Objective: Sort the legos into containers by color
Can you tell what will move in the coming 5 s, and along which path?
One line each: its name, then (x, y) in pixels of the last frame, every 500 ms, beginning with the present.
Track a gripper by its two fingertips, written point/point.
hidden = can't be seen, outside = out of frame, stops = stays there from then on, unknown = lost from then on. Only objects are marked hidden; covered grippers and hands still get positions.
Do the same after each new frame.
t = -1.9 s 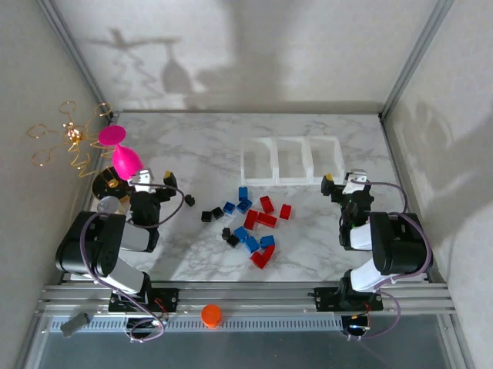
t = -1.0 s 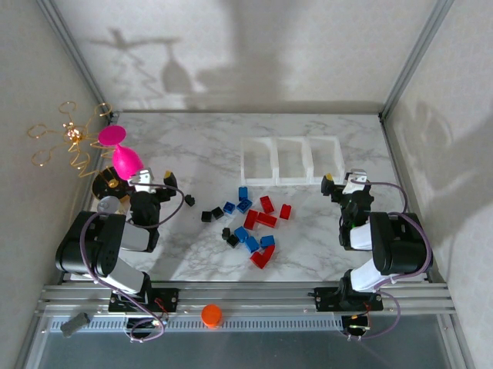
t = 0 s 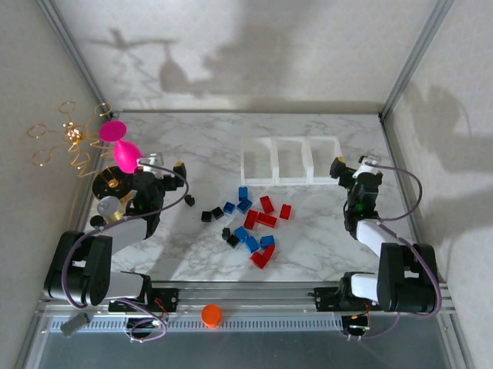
small red lego brick: (286, 211) (286, 211) (286, 211) (286, 211) (286, 211) hidden hidden hidden hidden (250, 163) (250, 163)
robot's left gripper: (151, 165)/(178, 163) (168, 163)/(193, 163) (196, 173)/(219, 173) (192, 179)/(215, 171) (200, 186)/(223, 180) (206, 187)/(230, 182) (208, 183)/(232, 177) (205, 174)/(229, 166) (197, 170)/(220, 161) (199, 170)/(222, 161) (206, 178)/(228, 170)
robot's right gripper: (342, 159)/(367, 167) (347, 159)/(369, 173) (311, 171)/(333, 182) (282, 197)/(306, 202) (279, 209)/(296, 212) (282, 211)/(292, 212) (279, 197)/(287, 198) (261, 167)/(268, 167) (252, 159)/(260, 158) (249, 155)/(262, 153) (258, 177)/(275, 175)

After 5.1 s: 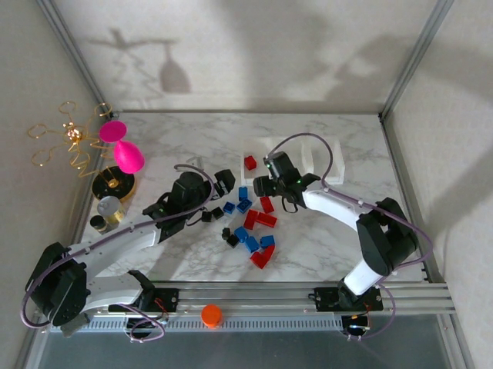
red lego brick: (267, 204) (267, 204) (267, 204) (264, 191) (260, 169) (253, 157) hidden hidden hidden (259, 158) (259, 158)
robot's left gripper: (207, 182)/(229, 173) (210, 193)/(232, 185) (210, 194)/(232, 185) (210, 194)/(232, 185) (208, 180)/(231, 172) (202, 173)/(224, 163) (202, 174)/(224, 164) (203, 172)/(225, 162) (205, 173)/(227, 163) (211, 190)/(231, 181) (210, 196)/(230, 185)
robot's right gripper: (259, 185)/(276, 182) (257, 205)/(273, 201) (262, 207)/(272, 204) (264, 203)/(271, 201) (256, 172)/(263, 171) (251, 158)/(258, 158) (250, 156)/(257, 156) (247, 156)/(258, 156) (256, 157)/(269, 156) (258, 199)/(275, 195) (259, 221)/(281, 214)

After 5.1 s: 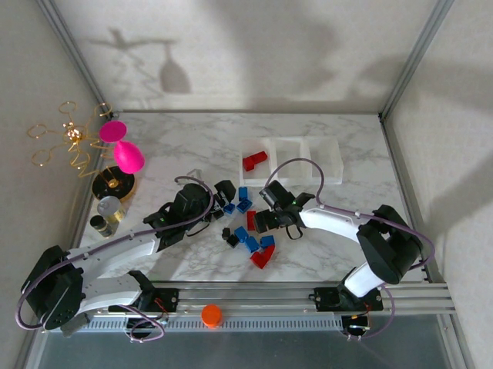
robot's left gripper: (210, 195)/(230, 185) (208, 196)/(229, 186) (208, 196)/(229, 186) (209, 195)/(230, 185) (209, 195)/(230, 185) (208, 180)/(230, 170) (200, 177)/(222, 165) (200, 176)/(221, 165) (199, 173)/(220, 162) (198, 190)/(218, 179) (198, 200)/(218, 189)
robot's right gripper: (260, 224)/(283, 217) (261, 228)/(285, 220) (267, 217)/(288, 212) (272, 212)/(280, 210) (271, 210)/(278, 208) (259, 178)/(266, 177) (256, 165)/(263, 165) (253, 163)/(265, 162) (250, 156)/(265, 155) (246, 202)/(264, 196) (242, 221)/(260, 217)

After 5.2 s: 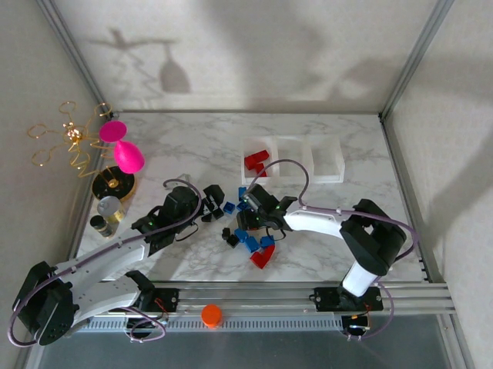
red lego brick: (252, 220) hidden (257, 209) hidden (256, 155) (250, 150) stops
robot's left gripper: (198, 201)/(218, 190) (198, 202)/(219, 191) (199, 202)/(220, 191) (202, 193)/(223, 182) (202, 179)/(224, 168) (203, 175)/(224, 164) (204, 174)/(225, 163) (203, 189)/(224, 179) (201, 206)/(222, 197) (204, 211)/(225, 203) (205, 212)/(227, 205)
robot's right gripper: (243, 221)/(259, 218) (249, 221)/(259, 219) (254, 221)/(261, 219) (259, 183)/(267, 183) (256, 157)/(263, 157) (250, 147)/(262, 146) (252, 150)/(266, 149) (252, 186)/(269, 183) (260, 227)/(280, 225) (260, 247)/(280, 246) (270, 255)/(286, 255)

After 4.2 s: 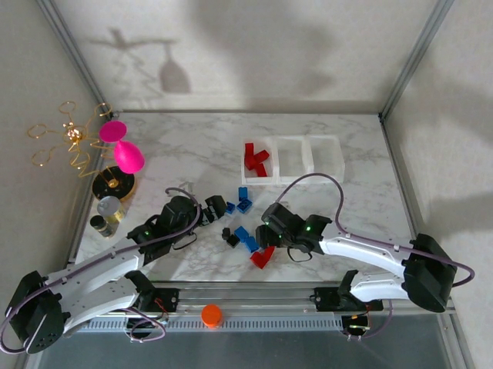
red lego brick: (268, 252) hidden hidden hidden hidden hidden hidden (260, 162) stops
robot's left gripper: (201, 209)/(221, 200) (204, 212)/(226, 204) (205, 212)/(227, 205) (206, 213)/(227, 206) (207, 211)/(229, 204) (210, 194)/(232, 187) (203, 187)/(226, 179) (206, 187)/(228, 178) (208, 192)/(229, 184) (203, 207)/(224, 200) (197, 210)/(218, 201)
robot's right gripper: (261, 236)/(281, 235) (262, 251)/(281, 251) (274, 255)/(287, 255) (276, 252)/(283, 251) (273, 225)/(279, 225) (260, 170)/(266, 170) (258, 157)/(266, 157) (255, 155)/(268, 154) (256, 184)/(272, 180) (255, 237)/(272, 228) (253, 266)/(270, 254)

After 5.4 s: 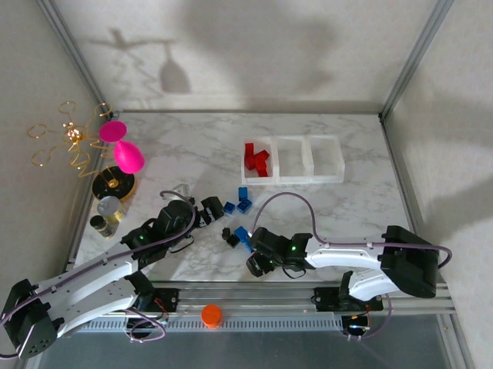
red lego brick: (259, 260) hidden hidden hidden hidden (257, 160) stops
robot's left gripper: (196, 210)/(217, 200) (197, 211)/(220, 202) (202, 205)/(224, 197) (205, 191)/(228, 182) (202, 182)/(224, 172) (202, 181)/(224, 171) (205, 183)/(226, 174) (203, 198)/(224, 190) (201, 204)/(223, 195) stops
robot's right gripper: (252, 265)/(267, 255) (255, 259)/(262, 255) (254, 243)/(260, 240) (262, 189)/(268, 188) (257, 157)/(263, 157) (252, 154)/(266, 153) (253, 166)/(271, 163) (257, 219)/(277, 214) (259, 236)/(279, 233) (258, 237)/(278, 233) (262, 239)/(281, 235)

